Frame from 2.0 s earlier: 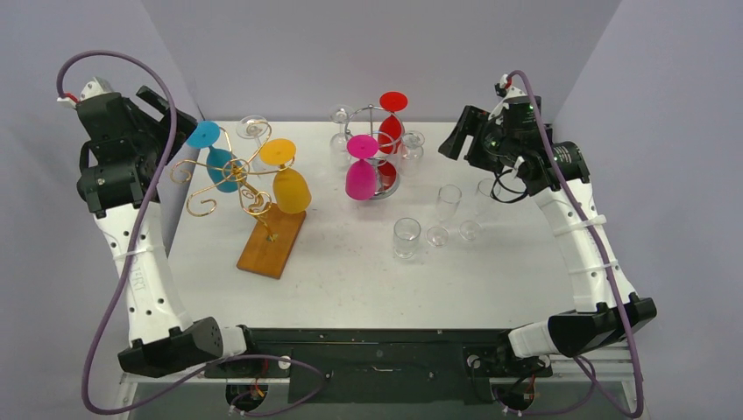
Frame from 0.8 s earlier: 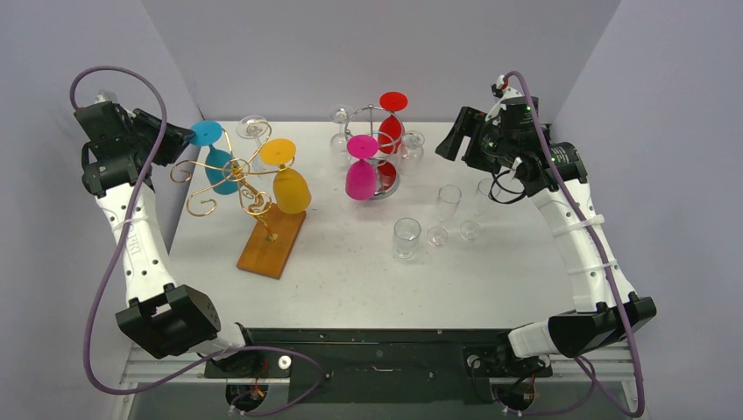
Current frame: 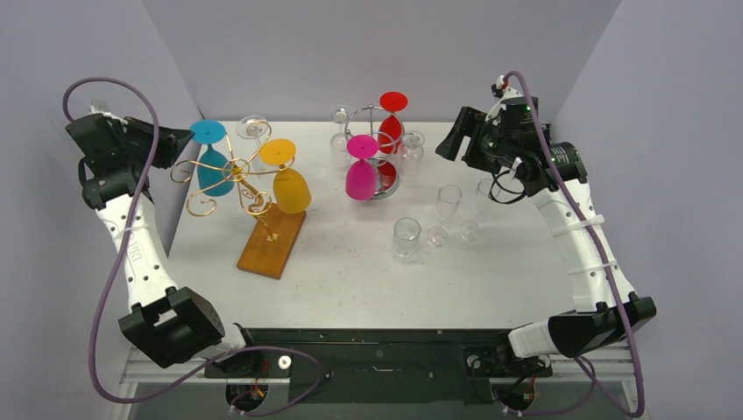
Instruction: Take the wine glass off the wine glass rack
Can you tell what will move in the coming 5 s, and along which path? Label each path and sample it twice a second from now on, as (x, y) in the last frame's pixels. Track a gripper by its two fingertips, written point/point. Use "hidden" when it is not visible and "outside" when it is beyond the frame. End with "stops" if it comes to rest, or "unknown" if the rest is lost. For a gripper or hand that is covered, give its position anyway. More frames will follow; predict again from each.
blue wine glass: (212, 160) (217, 156) (221, 152) (221, 156) (219, 163) (188, 144) (187, 98) (247, 53) (335, 48) (396, 77) (410, 77)
robot's left gripper: (190, 133)/(190, 132) (193, 128)/(193, 127) (195, 125)/(195, 124) (200, 132)/(200, 131) (196, 140)/(196, 138) (172, 135)/(172, 133) (159, 78)/(159, 77) (211, 9)/(211, 8) (311, 23)/(311, 22) (365, 47)/(364, 46) (372, 45)/(372, 44)
robot's right gripper: (438, 150)/(466, 158) (438, 150)/(466, 158) (438, 150)/(466, 159) (438, 151)/(465, 159) (433, 154)/(461, 161) (433, 154)/(461, 161) (432, 154)/(461, 161) (437, 144)/(466, 152) (437, 110)/(465, 121) (423, 95)/(437, 104) (438, 95)/(450, 104)

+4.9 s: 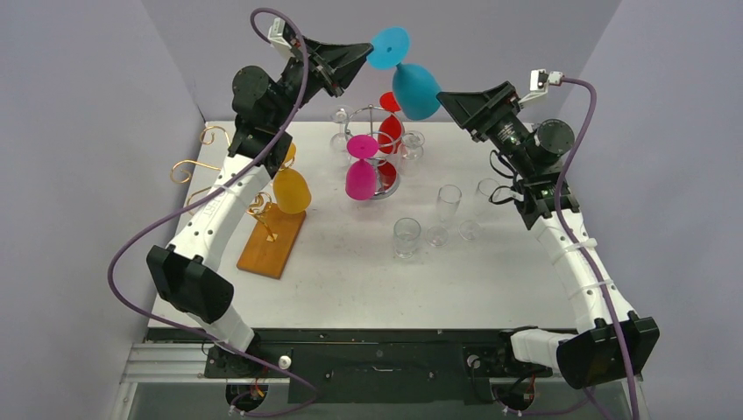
blue wine glass: (407, 77) (425, 78) (446, 87) (499, 85) (513, 116) (515, 157) (517, 198) (518, 209) stops
robot's left gripper: (372, 46)/(371, 44) (379, 45)/(379, 44) (387, 59)/(382, 51) (377, 95)/(372, 70) (357, 155)/(380, 145) (339, 174)/(368, 174) (336, 175)/(366, 177) (336, 175)/(366, 177) (336, 175)/(366, 177) (334, 174)/(365, 175) (292, 156)/(330, 149)
robot's right gripper: (439, 94)/(450, 104) (440, 93)/(439, 94) (450, 88)/(449, 87) (488, 69)/(489, 70) (544, 133)/(547, 136) (522, 183)/(525, 185) (505, 197)/(508, 199) (508, 200)/(511, 202) (504, 197)/(513, 201) (520, 172)/(535, 180) (529, 149)/(553, 164)

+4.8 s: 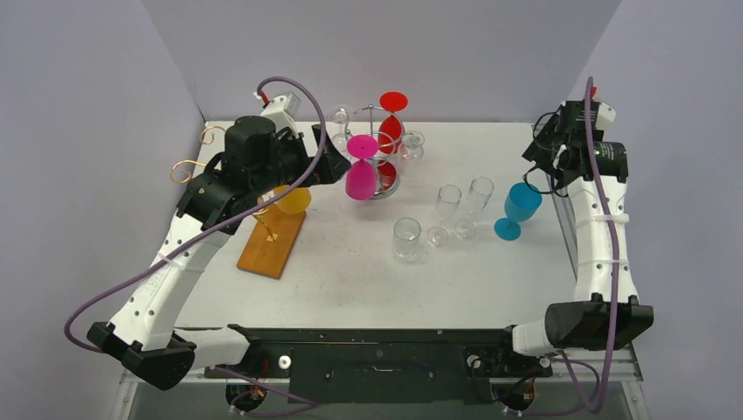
robot's left gripper: (314, 166)/(349, 163) (239, 148)/(275, 132) (233, 144)/(254, 129) (229, 141)/(242, 127) (239, 137)/(246, 126) (244, 132)/(248, 125) (245, 131)/(247, 128) (244, 126)/(245, 125) (248, 125)/(248, 124) (249, 119)/(249, 118) (252, 119)/(252, 117)
robot's right gripper: (532, 157)/(553, 170) (501, 136)/(527, 152) (480, 139)/(505, 154) stops

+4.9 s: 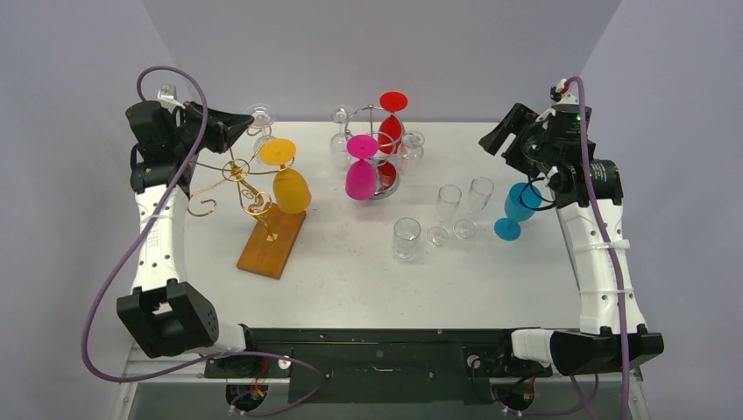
clear wine glass: (264, 138) (264, 140) (254, 145) (244, 136) (232, 113) (251, 70) (328, 60) (388, 64) (418, 70) (425, 72) (429, 72)
robot's left gripper: (251, 118)/(251, 117) (252, 121)/(252, 120) (244, 128)/(244, 127) (231, 122)/(231, 121) (219, 91)/(219, 90) (235, 49)/(235, 48) (309, 38)/(309, 36) (369, 37)/(369, 35) (393, 46)/(393, 44) (389, 43)/(388, 41) (382, 39)/(381, 37)
robot's right gripper: (483, 141)/(508, 156) (483, 141)/(508, 156) (483, 141)/(508, 156) (483, 141)/(508, 156) (482, 141)/(508, 156) (481, 134)/(506, 149) (463, 114)/(488, 130) (444, 100)/(463, 114) (442, 97)/(448, 109) (454, 90)/(449, 96) (461, 89)/(457, 89)

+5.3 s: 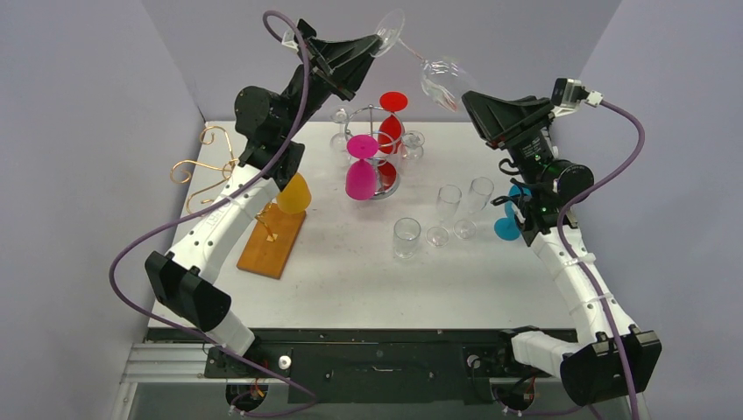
clear wine glass: (432, 72) (435, 73) (439, 75) (444, 80) (449, 84) (452, 90) (453, 94) (455, 98) (494, 106) (527, 114) (516, 132)
robot's left gripper: (382, 39)/(380, 37) (387, 41)/(385, 40) (388, 40)/(386, 38) (392, 45)/(389, 42) (396, 49)/(393, 46) (400, 53)/(397, 50) (403, 61)/(401, 57) (408, 85)/(397, 57) (373, 86)/(369, 57) (360, 112)/(379, 98) (341, 150)/(371, 149)
robot's right gripper: (466, 92)/(463, 91) (465, 94)/(462, 93) (467, 96)/(465, 95) (472, 104)/(471, 103) (471, 107)/(470, 105) (464, 107)/(464, 105) (464, 106)/(464, 105) (465, 108)/(466, 107) (486, 111)/(488, 113) (524, 106)/(529, 110) (510, 123)/(515, 126)

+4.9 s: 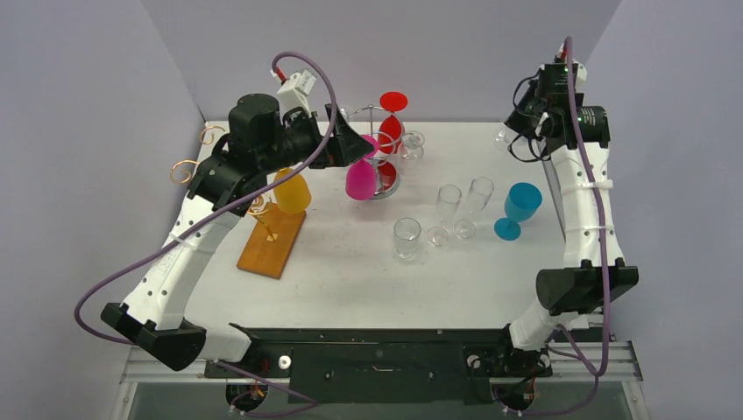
clear wine glass: (517, 130) (509, 145) (502, 160) (495, 169) (492, 172) stops
robot's left gripper: (343, 148)/(373, 146) (335, 152)/(366, 153) (334, 153)/(366, 154) (335, 154)/(366, 155) (335, 156)/(367, 157) (335, 158)/(367, 159) (335, 160)/(367, 160) (333, 158)/(365, 157) (302, 143)/(339, 136) (236, 168)/(272, 148) (253, 175)/(272, 158)
robot's right gripper: (509, 122)/(514, 125) (500, 137)/(504, 139) (492, 150)/(496, 152) (486, 165)/(490, 167) (485, 165)/(490, 167) (483, 164)/(492, 167) (484, 152)/(495, 157) (488, 143)/(501, 149) (497, 123)/(517, 133) (477, 127)/(502, 141) (475, 125)/(500, 138)

